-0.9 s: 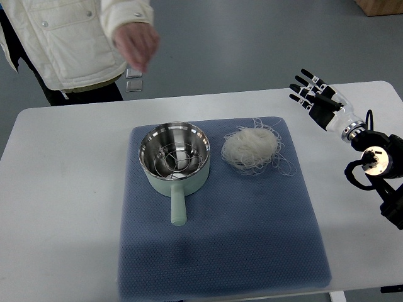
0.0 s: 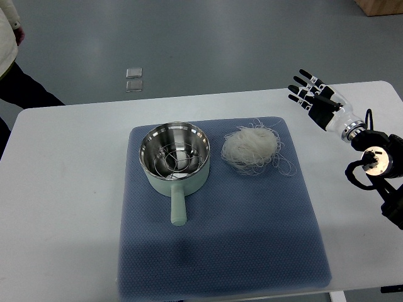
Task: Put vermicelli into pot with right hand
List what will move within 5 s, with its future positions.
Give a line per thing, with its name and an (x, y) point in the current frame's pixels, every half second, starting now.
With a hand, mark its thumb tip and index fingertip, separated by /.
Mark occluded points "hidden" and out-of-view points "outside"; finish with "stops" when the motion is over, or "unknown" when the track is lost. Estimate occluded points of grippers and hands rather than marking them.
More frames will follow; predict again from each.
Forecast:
white vermicelli bundle: (251, 147) (251, 147) (251, 147) (251, 147) (252, 145) (253, 142) (248, 140) (220, 140) (191, 140) (177, 146) (178, 147)
right robot hand: (290, 87)/(300, 71) (276, 107)/(280, 77) (261, 113)/(247, 74) (261, 145)/(229, 115) (259, 140)/(235, 115) (257, 135)/(240, 115) (249, 131)/(238, 115) (220, 131)/(203, 113) (191, 130)/(168, 112) (187, 123)/(162, 101) (230, 99)/(222, 81)

